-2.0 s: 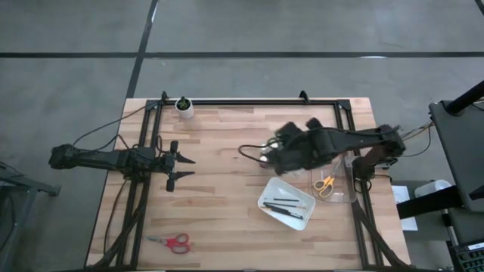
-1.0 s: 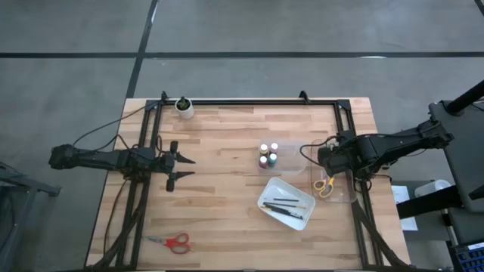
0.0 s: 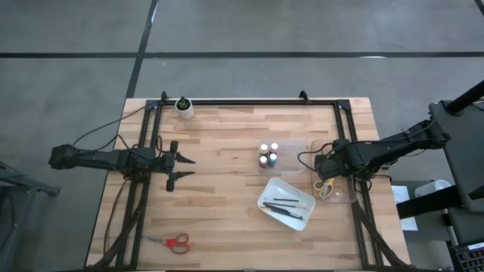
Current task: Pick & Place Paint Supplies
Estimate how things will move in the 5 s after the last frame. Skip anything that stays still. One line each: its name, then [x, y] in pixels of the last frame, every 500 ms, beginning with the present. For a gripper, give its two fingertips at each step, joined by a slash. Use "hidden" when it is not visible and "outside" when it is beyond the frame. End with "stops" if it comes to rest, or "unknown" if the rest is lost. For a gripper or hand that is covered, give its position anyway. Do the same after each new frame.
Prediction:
robot's right gripper: [335, 162]/[336, 162] [332, 160]/[338, 160] [307, 139]/[313, 135] [293, 145]/[295, 138] [315, 143]/[317, 136] [326, 144]/[327, 137] [324, 156]/[324, 148] stops

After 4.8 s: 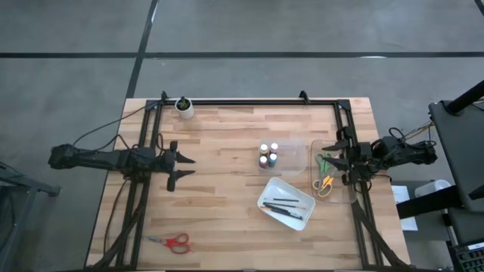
red-handled scissors: [170, 243] [170, 243] [170, 243] [170, 243] [170, 243] [170, 243] [170, 243] [170, 243] hidden [182, 241] [188, 238]
robot's left gripper: [196, 162]/[195, 172] [197, 157]/[198, 165] [203, 172]/[204, 181] [188, 209]/[191, 219] [180, 236]/[182, 247] [180, 248]/[179, 259] [176, 242]/[176, 253] [181, 237]/[182, 248] [185, 241]/[185, 251] [193, 230]/[194, 240] [201, 220]/[201, 230]

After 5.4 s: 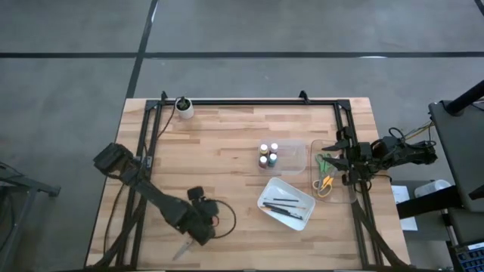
red-handled scissors: [197, 235] [197, 235] [197, 235] [197, 235] [195, 234] [194, 233] [197, 230] [203, 219] [220, 192] [244, 176] [266, 170]
robot's left gripper: [211, 205]/[213, 214] [205, 209]/[210, 216] [199, 218]/[205, 225] [200, 223]/[206, 230] [199, 223]/[204, 228] [200, 224]/[203, 227] [203, 222]/[207, 226] [209, 213]/[212, 216] [223, 183]/[225, 185] [243, 167]/[245, 169] [266, 161]/[268, 163]

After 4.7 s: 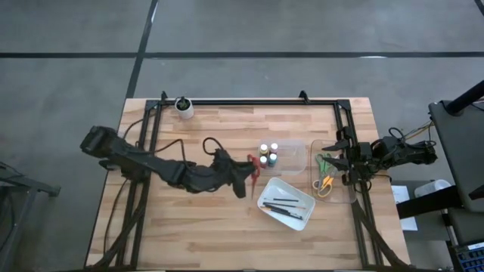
red-handled scissors: [254, 172] [274, 168] [297, 159] [309, 155] [311, 158] [308, 162] [297, 166] [295, 169] [297, 165] [300, 158] [300, 155]
robot's left gripper: [253, 164]/[255, 166] [273, 157]/[274, 159] [295, 149]/[297, 149] [310, 145]/[312, 145] [308, 146]/[310, 146] [311, 153]/[313, 154] [302, 157]/[304, 159] [301, 162]/[303, 164] [303, 159]/[303, 162] [303, 155]/[303, 159] [302, 151]/[301, 156]

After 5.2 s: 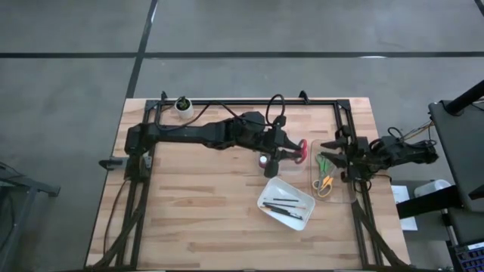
robot's right gripper: [321, 153]/[320, 146] [315, 159]/[314, 152] [311, 160]/[311, 152] [311, 160]/[310, 152] [311, 160]/[311, 152] [311, 159]/[311, 151] [310, 159]/[311, 150] [310, 158]/[311, 150] [309, 162]/[309, 151] [308, 167]/[309, 146] [308, 167]/[310, 145]

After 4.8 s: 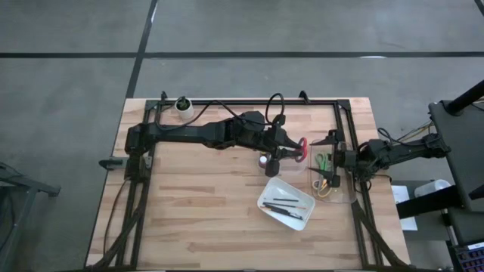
robot's right gripper: [308, 168]/[309, 145] [309, 167]/[310, 145] [305, 166]/[305, 145] [295, 161]/[298, 141] [283, 162]/[287, 140] [283, 159]/[287, 137] [283, 159]/[287, 137] [284, 154]/[287, 141] stops

